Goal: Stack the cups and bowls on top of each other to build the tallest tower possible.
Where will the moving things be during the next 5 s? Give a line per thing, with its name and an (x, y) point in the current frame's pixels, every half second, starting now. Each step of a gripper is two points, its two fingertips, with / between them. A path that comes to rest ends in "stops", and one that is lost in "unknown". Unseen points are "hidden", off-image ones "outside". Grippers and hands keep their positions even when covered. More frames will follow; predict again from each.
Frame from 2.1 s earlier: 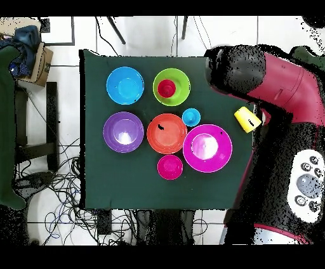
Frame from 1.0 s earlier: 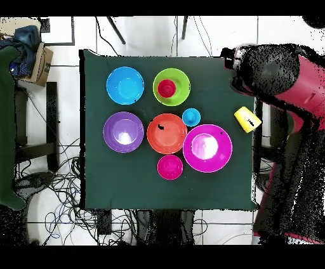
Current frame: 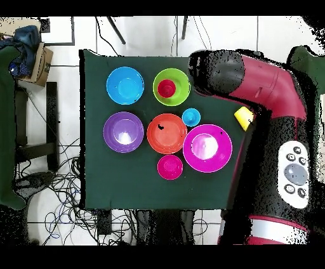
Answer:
gripper: (205, 64)/(218, 64) (202, 70)/(214, 71) (201, 76)/(213, 76) (201, 81)/(212, 81) (200, 86)/(211, 83) (191, 90)/(201, 85) (183, 99)/(193, 94) (182, 99)/(191, 93) (187, 98)/(196, 93) (193, 106)/(202, 100) (198, 115)/(207, 108)

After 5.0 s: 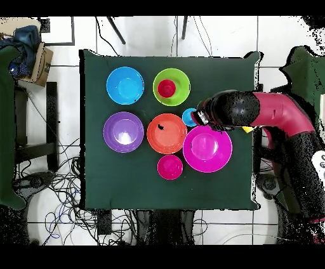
gripper: (198, 115)/(207, 108) (198, 117)/(207, 111) (205, 117)/(214, 111) (221, 115)/(230, 109) (225, 115)/(234, 110) (221, 117)/(229, 112) (216, 119)/(224, 113) (215, 119)/(223, 114) (219, 117)/(228, 111) (221, 115)/(229, 109) (217, 117)/(225, 111)

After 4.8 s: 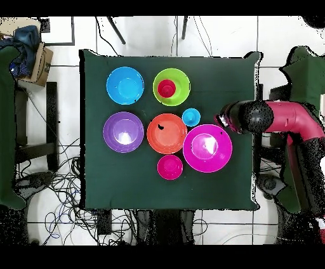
gripper: (220, 116)/(228, 110) (214, 117)/(222, 111) (210, 118)/(218, 112) (211, 120)/(219, 113) (209, 121)/(216, 115) stops

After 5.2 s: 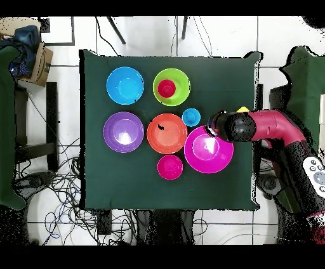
large magenta bowl: (209, 149) (209, 149) (209, 149) (209, 149) (211, 145) (204, 143) (205, 140) (223, 146) (225, 142) stops
small blue cup: (191, 117) (191, 117) (191, 117) (191, 117) (191, 117) (184, 114) stops
gripper: (208, 125)/(215, 118) (208, 126)/(213, 118) (206, 126)/(212, 118) (205, 126)/(210, 118) (196, 126)/(201, 118) (184, 130)/(188, 122) (182, 134)/(186, 125) (186, 134)/(190, 126) (201, 134)/(206, 126) (214, 128)/(220, 119) (216, 131)/(222, 123)

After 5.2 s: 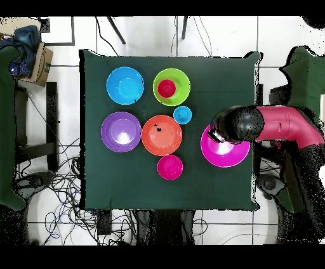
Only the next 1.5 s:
gripper: (215, 131)/(221, 123) (209, 116)/(218, 110) (207, 114)/(217, 108) (201, 116)/(210, 111)

